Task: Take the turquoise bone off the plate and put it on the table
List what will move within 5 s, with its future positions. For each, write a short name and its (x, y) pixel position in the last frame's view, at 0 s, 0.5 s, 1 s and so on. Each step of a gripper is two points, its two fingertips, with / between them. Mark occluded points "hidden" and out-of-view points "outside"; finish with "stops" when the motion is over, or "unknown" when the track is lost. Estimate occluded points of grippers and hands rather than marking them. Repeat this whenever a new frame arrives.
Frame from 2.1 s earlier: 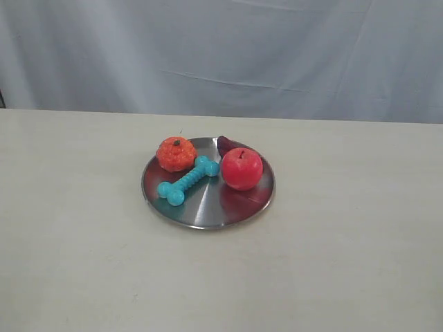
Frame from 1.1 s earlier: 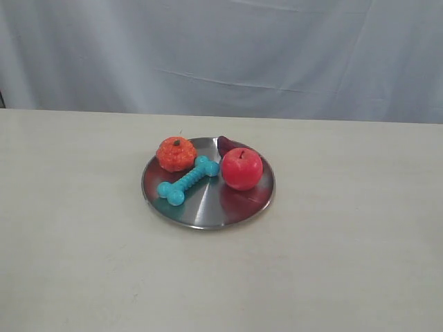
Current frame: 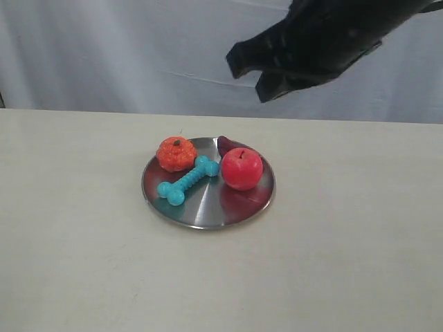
round metal plate: (208, 183) (208, 183) (208, 183) (208, 183) (208, 183) (208, 183) (204, 183) (203, 183) (206, 187) (204, 186) (202, 189)
red apple: (242, 169) (242, 169) (242, 169) (242, 169) (242, 169) (242, 169) (237, 172) (236, 172) (239, 178) (237, 178) (231, 185)
purple sweet potato: (235, 152) hidden (235, 152) (235, 152) (235, 152) (235, 152) (236, 154) (238, 156) (243, 160) (245, 162) (246, 170)
robot's right gripper: (268, 89)/(268, 89) (218, 171)/(238, 150) (186, 181)/(195, 157) (193, 189)/(199, 163) (207, 185)/(208, 159) (196, 188)/(198, 166) (176, 190)/(181, 169) (178, 196)/(182, 175) (178, 196)/(182, 176) (177, 195)/(181, 175) (177, 185)/(179, 177)

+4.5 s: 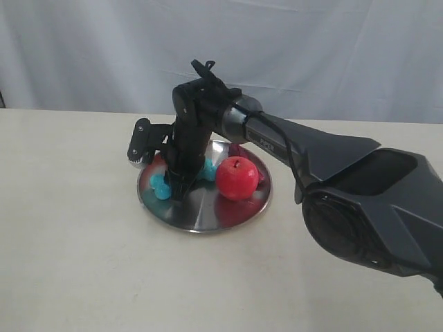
turquoise toy bone: (183, 178) (181, 178) (182, 175) (182, 177) (181, 185) (179, 193) (180, 192) (181, 192) (191, 154) (234, 51) (318, 122)
round metal plate: (204, 186) (202, 189) (202, 186) (203, 188) (202, 194) (201, 199) stops
bumpy orange fruit: hidden hidden (190, 147) (190, 148) (181, 156) (172, 164) (174, 163) (179, 162) stops
red apple: (237, 178) (231, 185) (232, 183) (234, 184) (236, 186) (237, 187) (237, 189) (238, 193) stops
purple sweet potato: (245, 162) (246, 170) (247, 169) (247, 169) (242, 168) (237, 168) (239, 169) (244, 173) stops
robot's right gripper: (177, 195)/(181, 175) (177, 185)/(179, 177) (176, 191)/(180, 172) (176, 203)/(181, 180) (168, 208)/(175, 186) (176, 199)/(181, 176) (178, 205)/(182, 182) (178, 203)/(182, 183) (173, 163)/(183, 143) (222, 56)/(243, 44) (309, 135)/(330, 130)

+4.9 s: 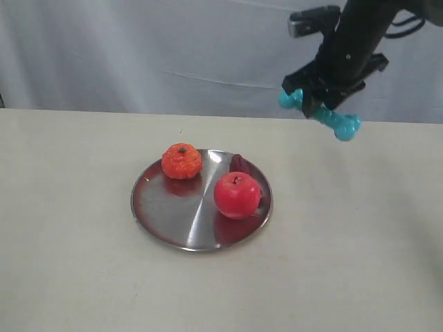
turquoise toy bone: (319, 113) (312, 158) (307, 191) stops
robot's right gripper: (301, 108)/(323, 102) (300, 169)/(321, 165) (297, 165)/(323, 160) (373, 17)/(373, 17) outside outside outside outside outside outside outside

